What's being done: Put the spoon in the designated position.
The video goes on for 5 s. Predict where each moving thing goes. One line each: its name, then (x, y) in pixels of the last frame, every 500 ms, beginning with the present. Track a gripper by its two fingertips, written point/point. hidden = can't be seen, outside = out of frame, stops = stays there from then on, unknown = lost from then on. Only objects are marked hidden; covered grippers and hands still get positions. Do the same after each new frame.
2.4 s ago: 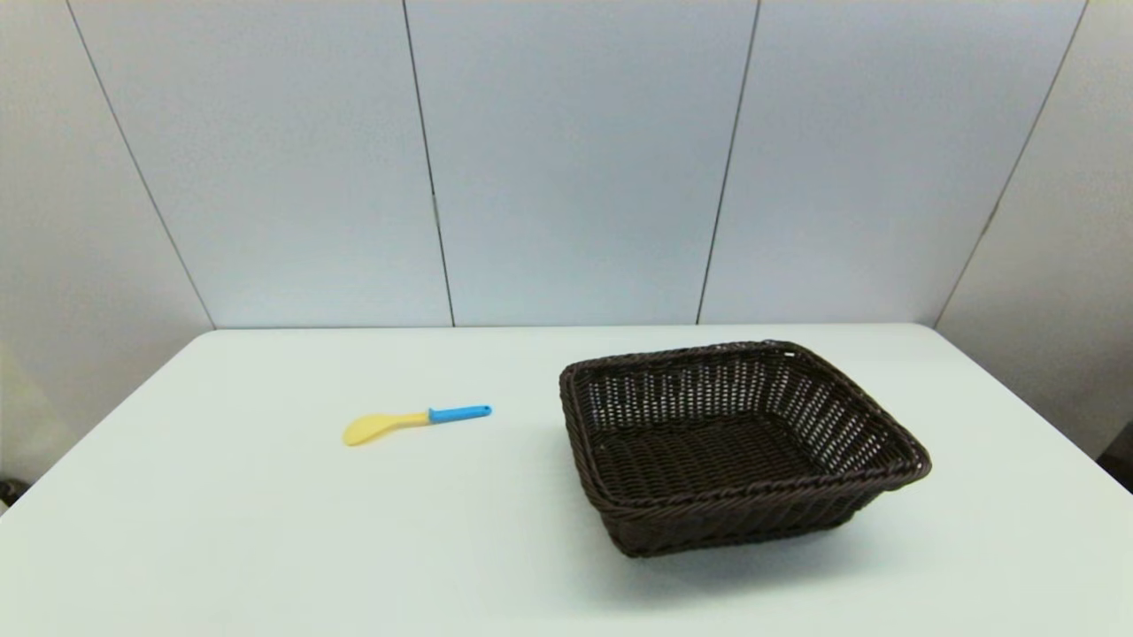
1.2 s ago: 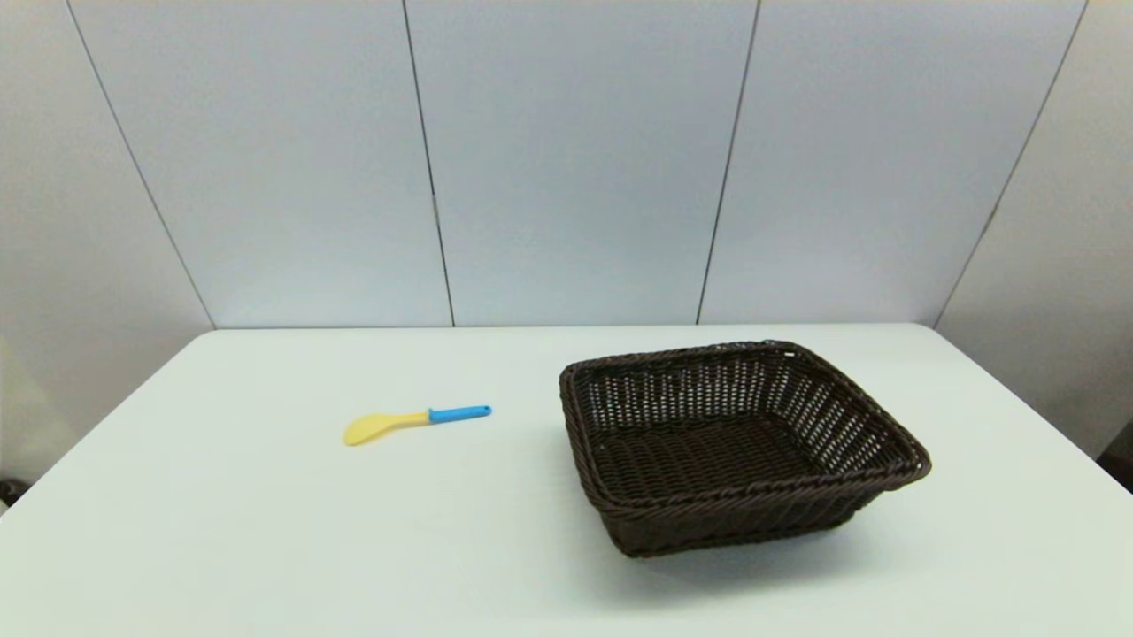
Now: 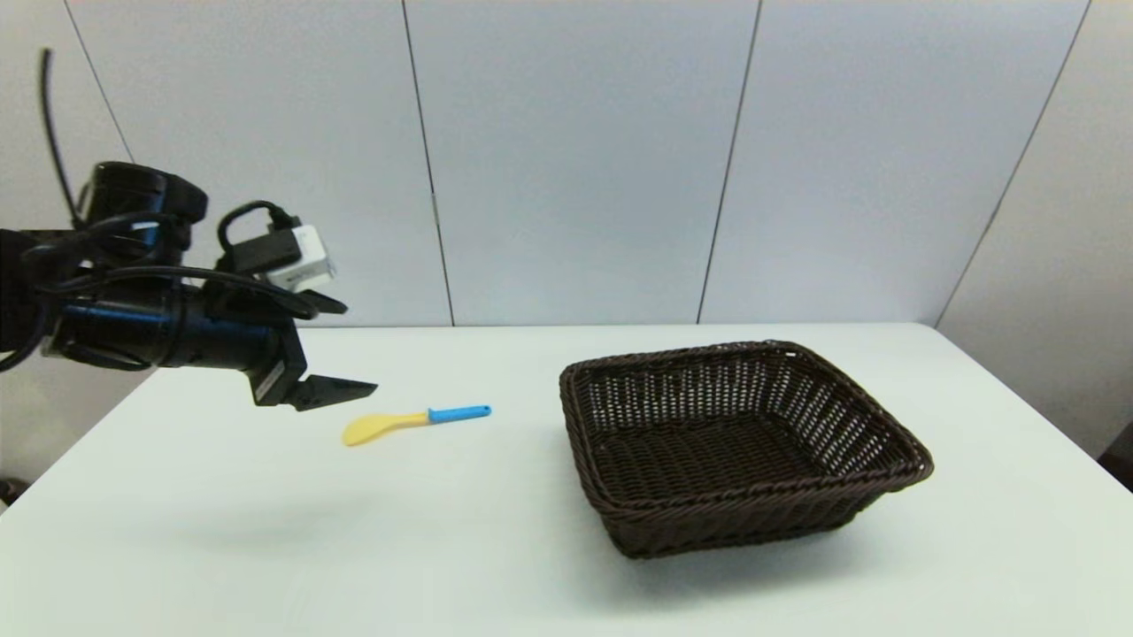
yellow spoon with blue handle: (414, 421) (414, 421) (414, 421) (414, 421) (414, 421) (414, 421) (414, 421) (414, 412) (436, 329) (502, 316) (563, 306)
robot's left gripper: (349, 307)/(376, 382) (413, 360)/(419, 427) (424, 381)/(430, 441) (430, 390)/(436, 449) (431, 388)/(438, 446) (430, 385)/(437, 441) (433, 408)/(435, 424) (433, 403)/(434, 408) (459, 318)/(461, 323) (541, 302)/(544, 306) (587, 288)/(591, 292)

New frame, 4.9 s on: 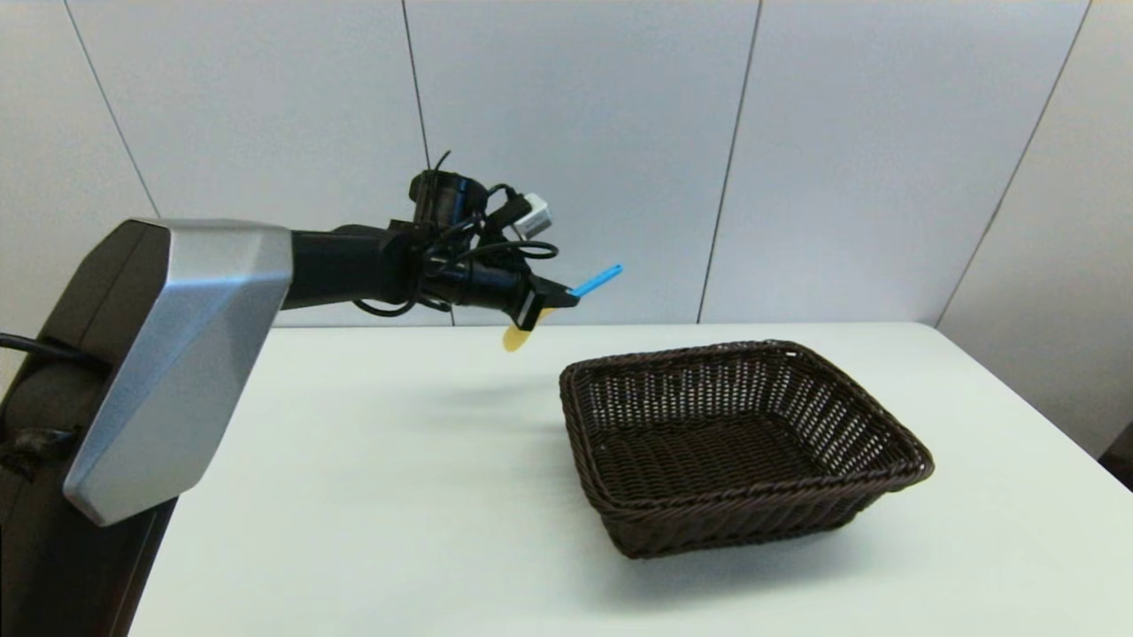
yellow spoon with blue handle: (559, 304) (584, 316) (591, 326) (601, 378) (611, 395) stops
robot's left gripper: (580, 288)/(584, 292) (608, 300)/(612, 304) (610, 308)/(614, 312) (604, 302)/(621, 320) (595, 288)/(624, 320) (557, 266)/(593, 303) (388, 246)/(429, 288) (165, 381)/(228, 454) (29, 606)/outside outside outside

